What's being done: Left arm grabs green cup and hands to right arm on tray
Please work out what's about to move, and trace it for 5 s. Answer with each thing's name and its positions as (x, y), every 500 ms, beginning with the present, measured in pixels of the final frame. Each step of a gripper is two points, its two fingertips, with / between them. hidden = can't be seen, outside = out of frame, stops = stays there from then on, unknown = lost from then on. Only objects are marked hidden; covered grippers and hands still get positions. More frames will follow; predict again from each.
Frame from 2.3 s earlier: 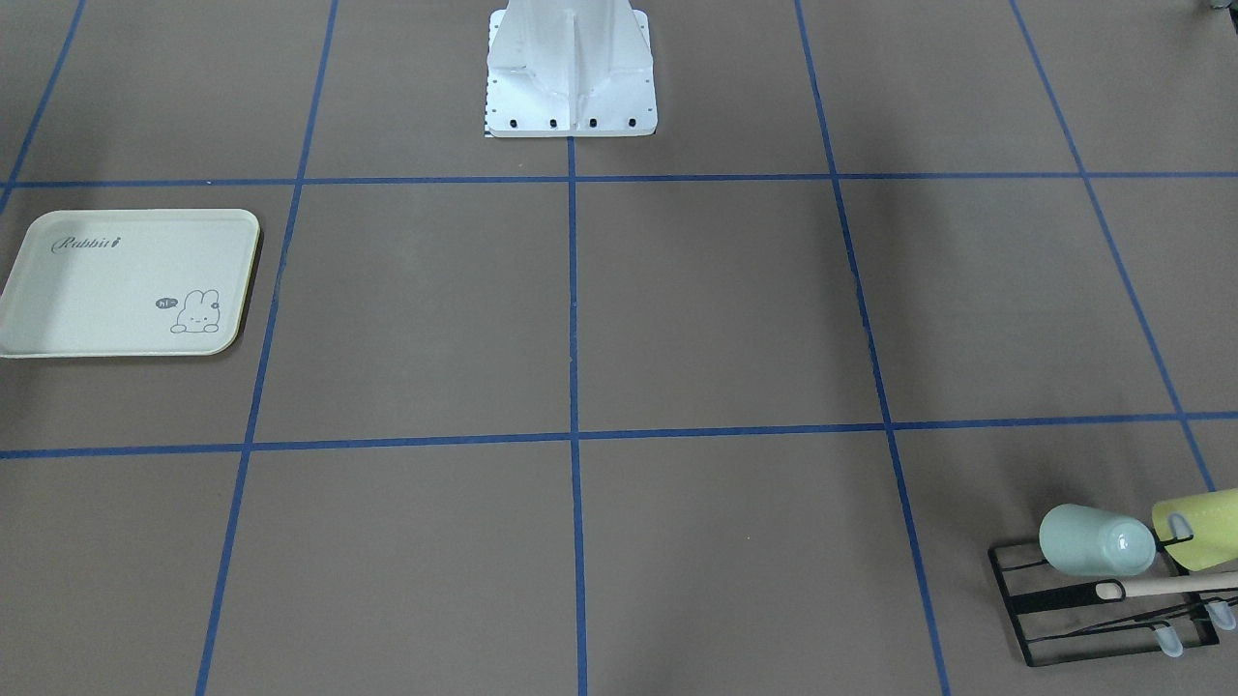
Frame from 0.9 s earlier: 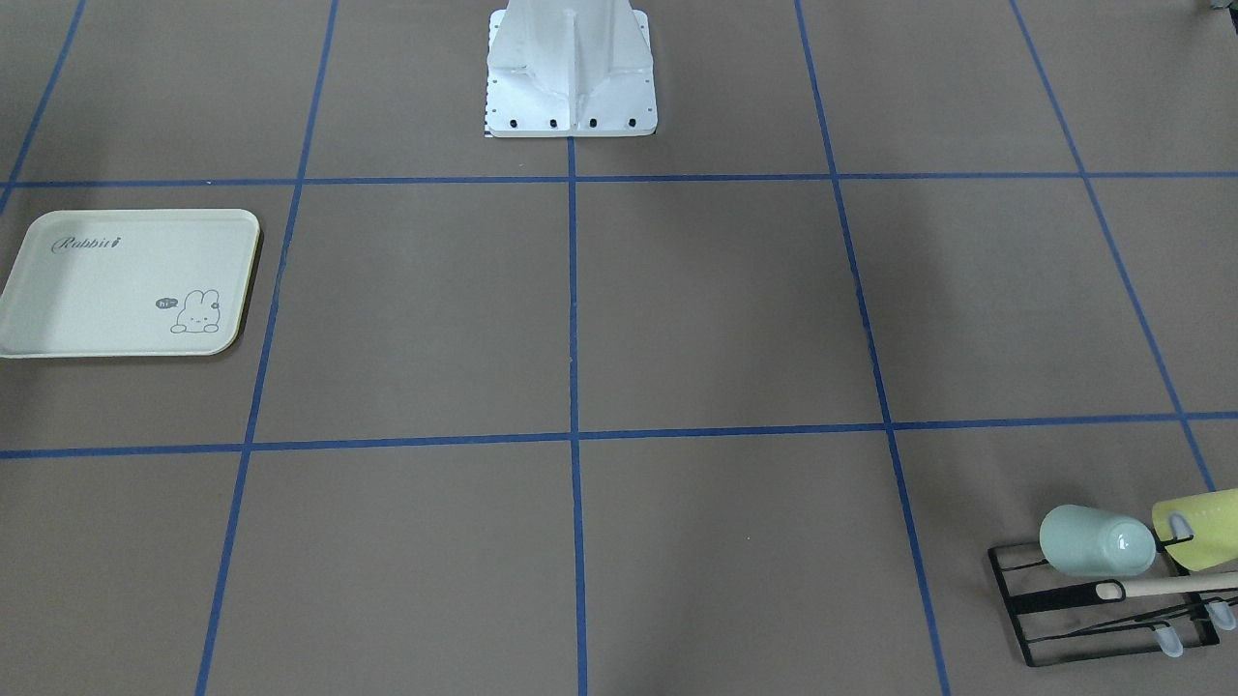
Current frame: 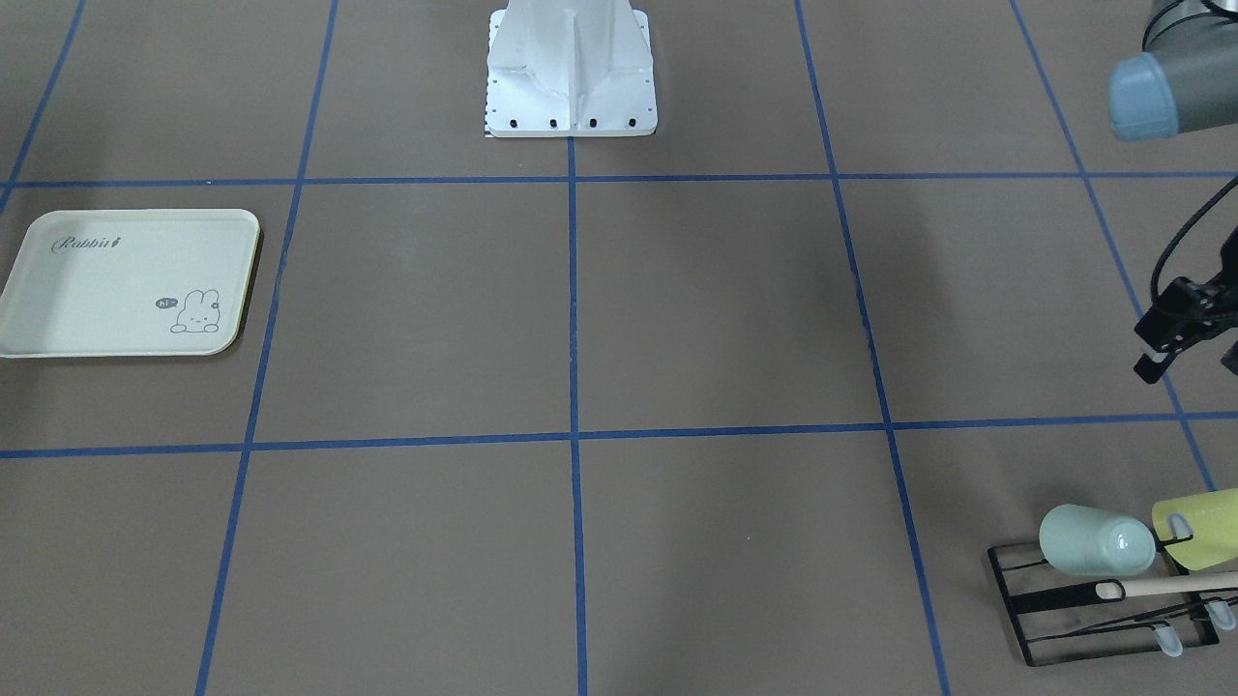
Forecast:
robot's left gripper: (1229, 368)/(1147, 373) (1193, 401)/(1113, 418) (1171, 449)/(1091, 470) (1172, 496)/(1094, 517) (1161, 515)/(1083, 534) (1139, 518)/(1063, 536) (1137, 520)/(1061, 538) (1139, 521)/(1063, 539) (1141, 524)/(1065, 542) (1150, 530)/(1073, 550) (1158, 541)/(1080, 563)

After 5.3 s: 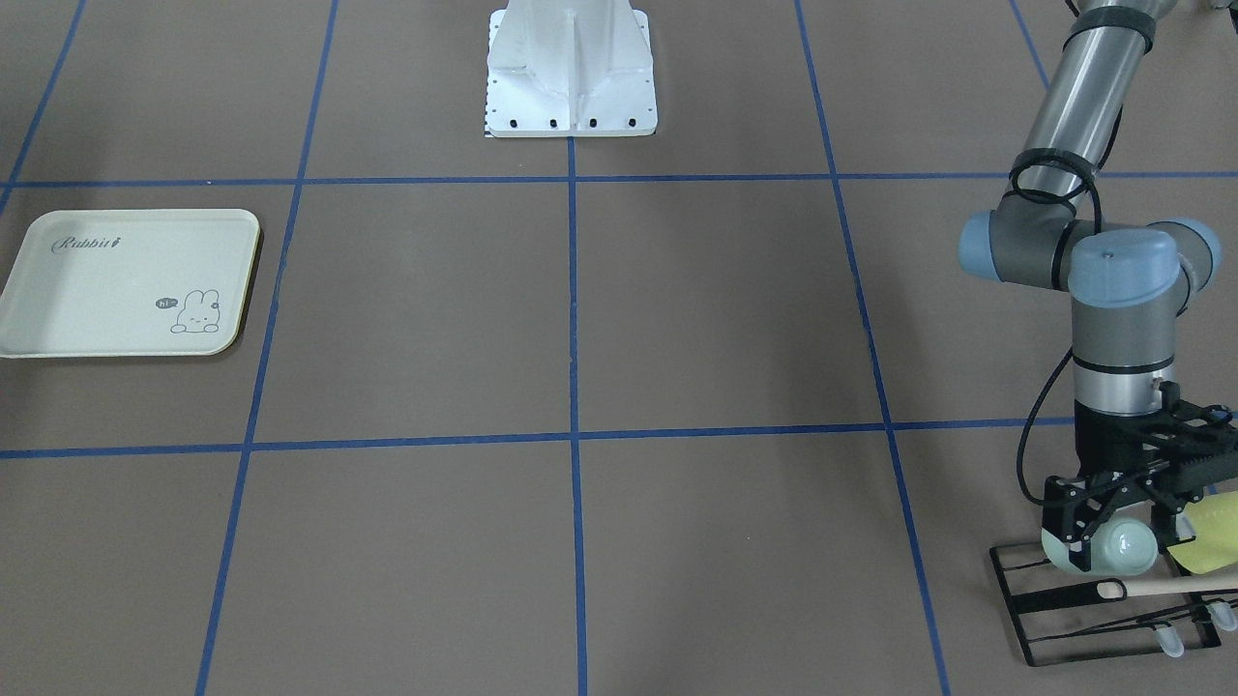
pale green cup: (1099, 543) (1099, 544) (1099, 545) (1102, 545) (1123, 542) (1145, 539) (1153, 538) (1149, 539) (1144, 539) (1100, 526) (1036, 505)
robot's left gripper: (1156, 542)/(1079, 563) (1150, 546)/(1082, 565) (1145, 550)/(1086, 566) (1147, 553)/(1092, 568) (1158, 554)/(1101, 568) (1194, 547)/(1135, 561) outside/(1206, 545) outside/(1223, 550) (1221, 541)/(1166, 556) (1165, 530)/(1123, 547) (1075, 500)/(1042, 514)

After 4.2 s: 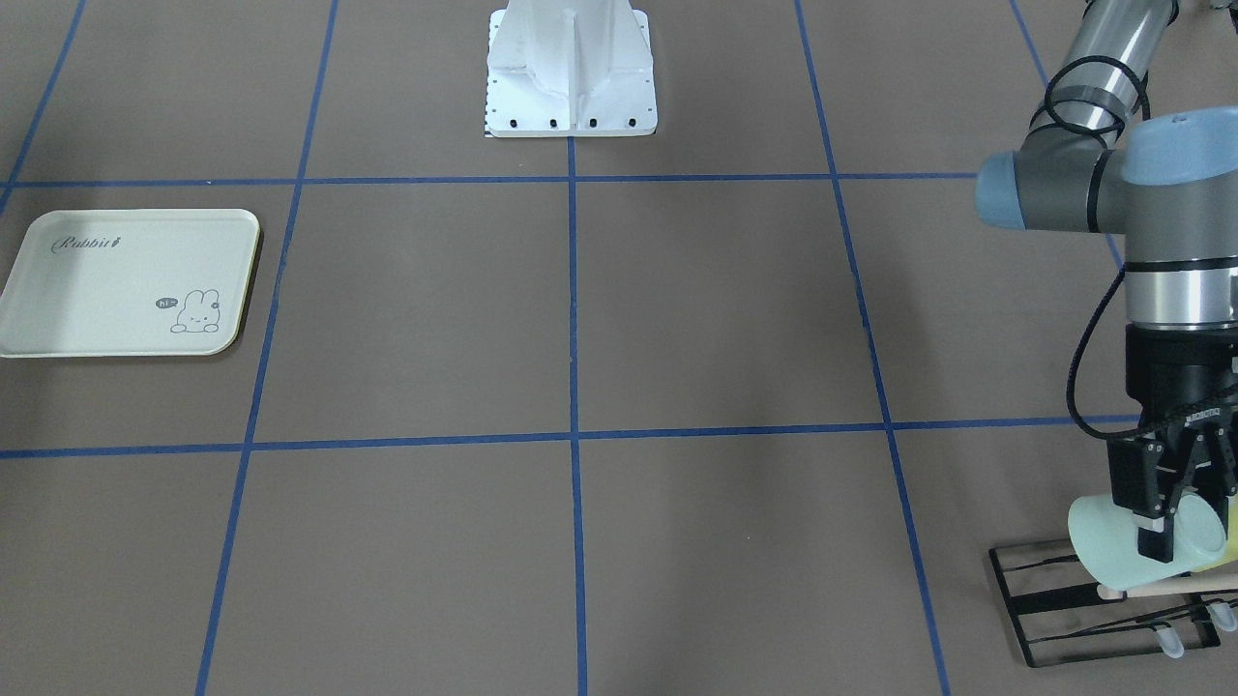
pale green cup: (1143, 539) (1079, 519) (1005, 491) (904, 441) (811, 385) (743, 314) (675, 243) (628, 206) (598, 190) (591, 191) (584, 186)
robot's left gripper: (1206, 539)/(1155, 555) (1139, 522)/(1100, 539) (1032, 485)/(1002, 497) (901, 426)/(886, 434) (804, 357)/(806, 362) (748, 306)/(762, 311) (686, 248)/(705, 254) (625, 210)/(641, 218) (622, 213)/(637, 221) (610, 210)/(621, 219) (601, 203)/(609, 213)
robot's right gripper: outside outside outside (127, 325)/(85, 356) (320, 254)/(294, 305) (434, 186)/(419, 250) (460, 163)/(449, 234) (502, 177)/(486, 240) (520, 176)/(497, 236) stops

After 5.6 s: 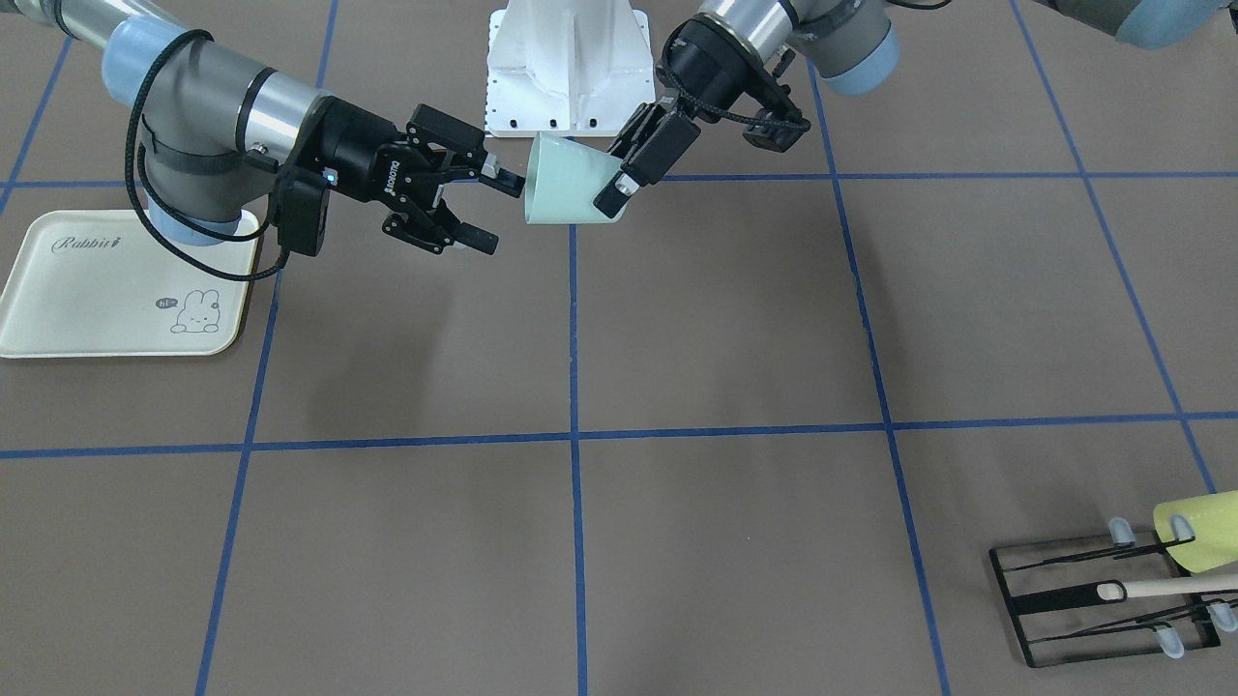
pale green cup: (575, 180) (564, 176) (562, 176) (559, 175) (553, 174) (551, 176) (551, 177) (551, 178) (557, 184) (560, 195) (534, 235)
robot's left gripper: (594, 199)/(603, 208) (585, 195)/(593, 205) (584, 196)/(591, 206) (581, 192)/(588, 202) (572, 188)/(578, 198) (573, 190)/(579, 201) (573, 190)/(578, 201) (573, 190)/(578, 200) (575, 192)/(581, 203) (582, 192)/(590, 207) (584, 194)/(593, 209)
robot's right gripper: (520, 193)/(497, 248) (527, 190)/(503, 245) (532, 192)/(511, 242) (533, 198)/(515, 240) (535, 200)/(519, 237) (535, 202)/(521, 233) (533, 209)/(523, 232) (531, 213)/(524, 229) (529, 219)/(526, 224) (528, 220)/(526, 223) (513, 242)/(512, 245)

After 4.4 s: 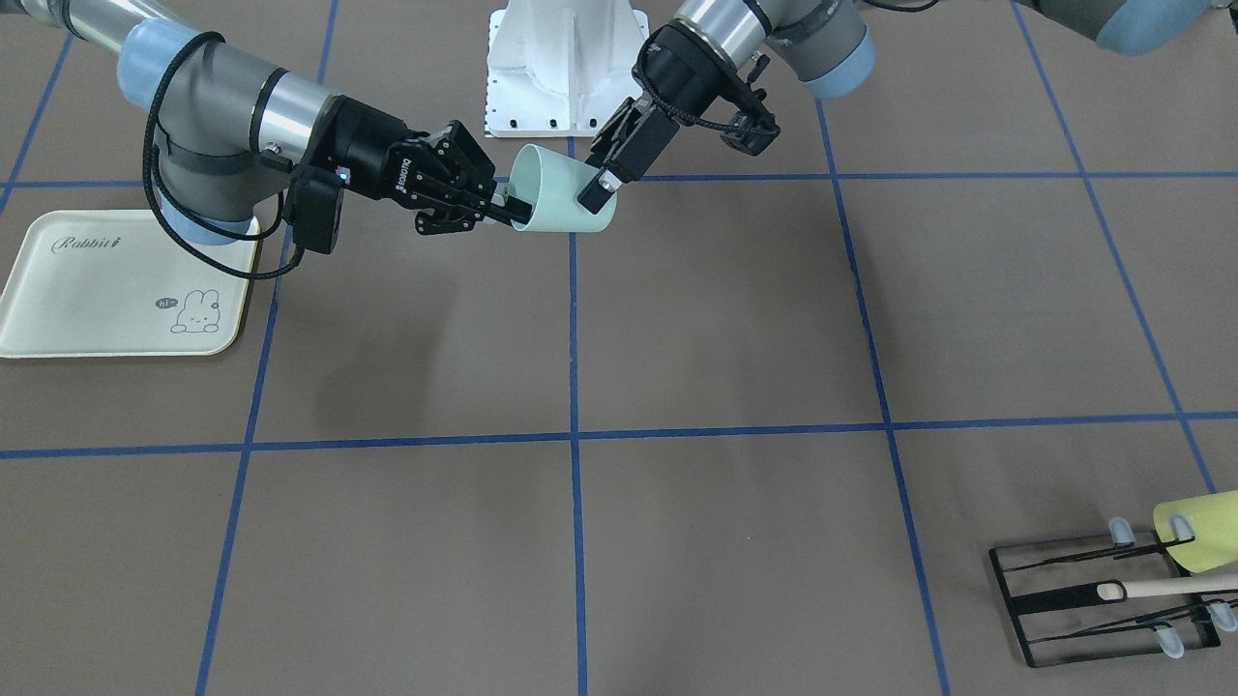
pale green cup: (563, 191) (537, 231) (486, 283) (368, 370) (264, 404) (171, 397) (102, 382) (101, 341) (99, 301) (105, 276) (121, 276)
robot's left gripper: (582, 191)/(590, 207) (584, 194)/(592, 209) (587, 195)/(592, 207) (605, 216)/(586, 212) (642, 250)/(596, 237) (704, 285)/(641, 273) (767, 299)/(692, 289) (826, 319)/(746, 312) (840, 324)/(761, 320) stops
robot's right gripper: (528, 220)/(527, 222) (516, 237)/(515, 240) (458, 307)/(457, 309) (344, 396)/(342, 398) (209, 432)/(207, 434) (122, 427)/(119, 428) (46, 392)/(43, 393) (28, 323)/(25, 324) (53, 299)/(50, 300) (77, 295)/(74, 296) (89, 293)/(84, 295)

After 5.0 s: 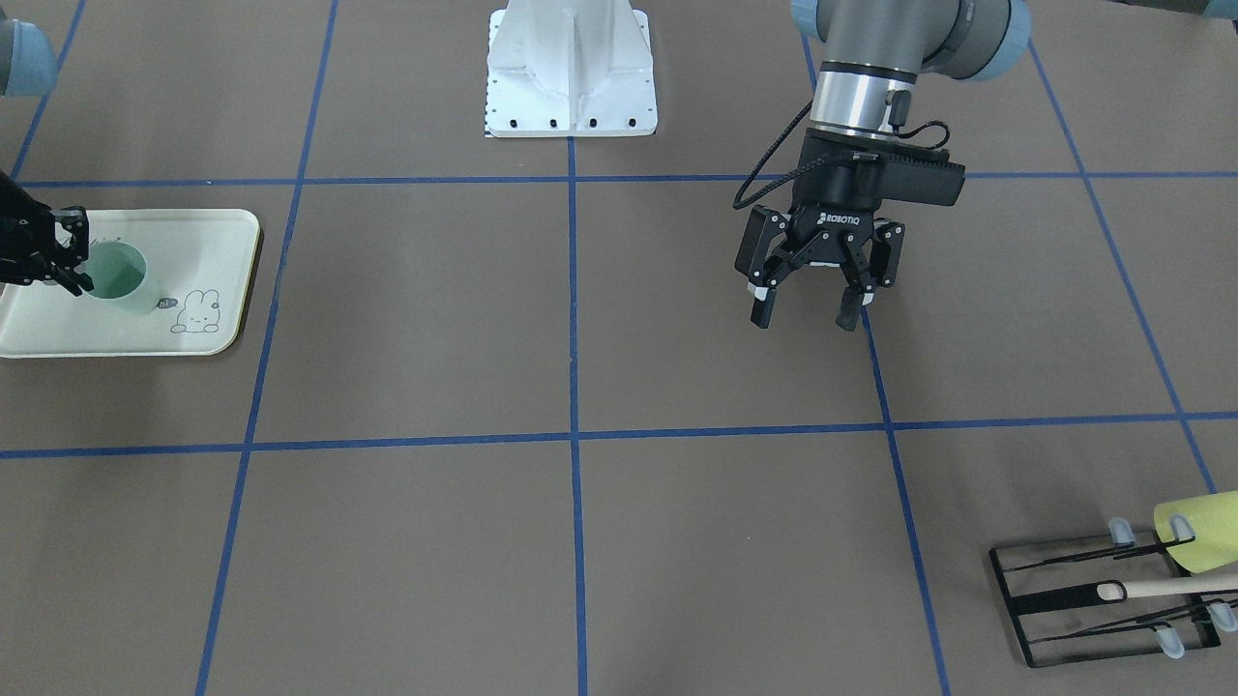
robot's left gripper: (842, 327)/(764, 323) (842, 328)/(764, 324) (866, 334)/(787, 331) (1061, 352)/(966, 351) outside/(1156, 326) outside outside outside outside stops
robot's right gripper: (89, 293)/(83, 295) (112, 273)/(61, 297) (89, 250)/(18, 284) outside outside outside outside outside outside outside outside

